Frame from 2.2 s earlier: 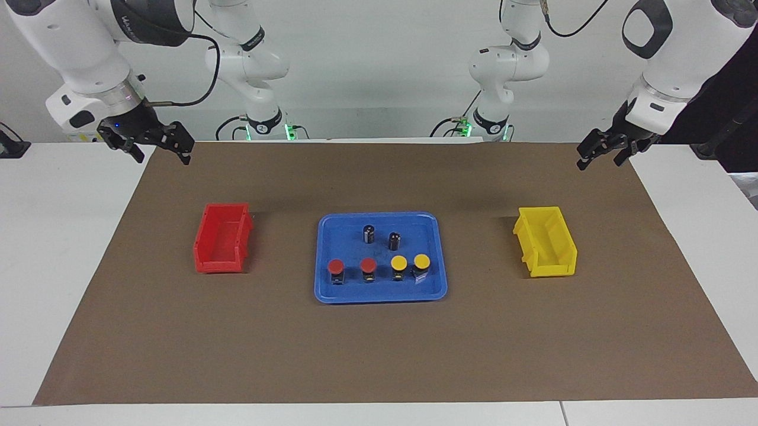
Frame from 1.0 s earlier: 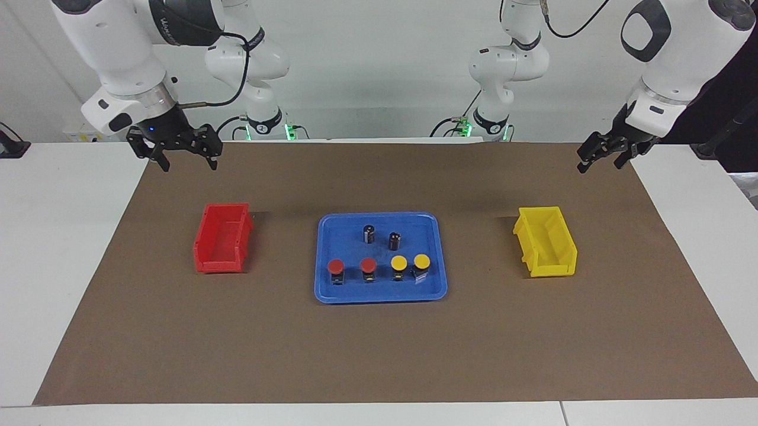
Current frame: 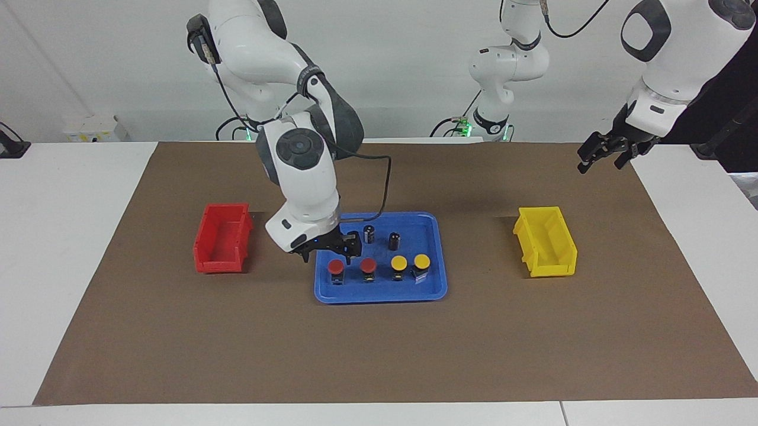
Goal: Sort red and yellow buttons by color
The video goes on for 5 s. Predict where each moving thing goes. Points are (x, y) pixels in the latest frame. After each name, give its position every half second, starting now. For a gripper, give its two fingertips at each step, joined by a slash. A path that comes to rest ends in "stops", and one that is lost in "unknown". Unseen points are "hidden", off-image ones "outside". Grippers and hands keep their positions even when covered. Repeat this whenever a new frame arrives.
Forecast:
red push button: (336, 272) (336, 272) (336, 272) (322, 269) (281, 259) (236, 246) (212, 233) (224, 227) stops
robot's left gripper: (584, 170)/(618, 166) (583, 170)/(617, 166) (583, 170)/(617, 166) (579, 170)/(614, 166) (582, 170)/(616, 166) (582, 170)/(616, 166) (581, 170)/(616, 166) (581, 170)/(616, 166) (581, 170)/(616, 166) (580, 170)/(615, 166) (501, 194)/(535, 190)
robot's right gripper: (305, 259)/(344, 261) (316, 274)/(351, 275) (321, 272)/(348, 273) (327, 272)/(342, 272) (310, 263)/(327, 263) (205, 246)/(224, 245) (200, 234)/(216, 233) (213, 225)/(228, 224) stops

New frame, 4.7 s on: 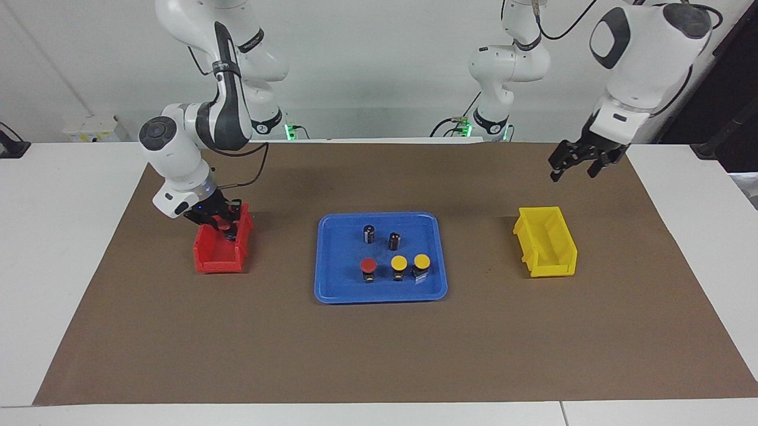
yellow push button: (422, 267) (422, 267) (422, 267) (422, 267) (422, 267) (422, 267) (422, 267) (422, 267) (423, 267) (432, 256) (443, 244)
robot's left gripper: (558, 178)/(593, 174) (456, 212)/(489, 207) (415, 255)/(446, 247) (409, 266)/(435, 259) (412, 267)/(434, 261) (414, 267)/(435, 261) (414, 266)/(435, 260) (414, 265)/(435, 259) (415, 265)/(433, 260) (413, 263)/(428, 259) (431, 243)/(446, 238)
robot's right gripper: (218, 229)/(233, 227) (217, 227)/(232, 226) (215, 227)/(233, 225) (210, 227)/(231, 224) (190, 219)/(218, 216) (180, 213)/(216, 209) (205, 216)/(246, 211) stops

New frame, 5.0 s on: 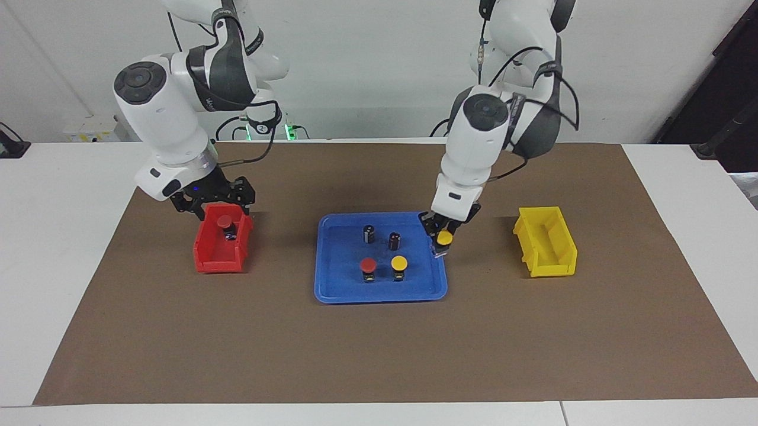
red push button: (368, 270) (368, 270) (368, 270) (368, 270) (368, 270) (368, 270) (363, 269) (254, 249) (216, 244) stops
yellow push button: (443, 244) (520, 225) (538, 229) (543, 228) stops
robot's left gripper: (433, 241)/(448, 236) (540, 219)/(556, 216) (542, 229)/(556, 227) (537, 221)/(551, 219) (543, 223)/(557, 222) (539, 225)/(560, 223) (527, 222)/(560, 218) (443, 237)/(476, 231) (385, 258)/(417, 250) (387, 270)/(406, 265) (394, 267)/(408, 263)
robot's right gripper: (204, 218)/(245, 213) (248, 221)/(288, 220) (325, 258)/(362, 259) (345, 272)/(381, 273) (348, 274)/(377, 274) (351, 273)/(377, 273) (354, 272)/(368, 272) (253, 255)/(269, 254) (195, 246)/(210, 244) (210, 244)/(224, 242) (212, 245)/(226, 244)

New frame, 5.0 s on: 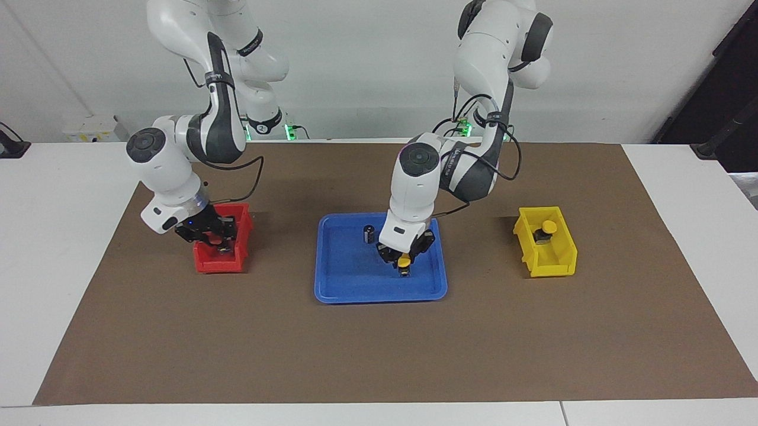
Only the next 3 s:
yellow push button: (404, 265) (487, 254) (546, 257) (557, 249) stops
robot's left gripper: (394, 267)/(409, 263) (481, 255)/(497, 250) (549, 257)/(564, 254) (551, 247)/(565, 245) (545, 249)/(559, 247) (547, 249)/(565, 246) (547, 249)/(569, 245)
robot's right gripper: (212, 245)/(226, 244) (212, 249)/(226, 248) (206, 249)/(232, 247) (193, 243)/(224, 240) (164, 201)/(205, 198) (143, 156)/(187, 155) (122, 145)/(164, 146)

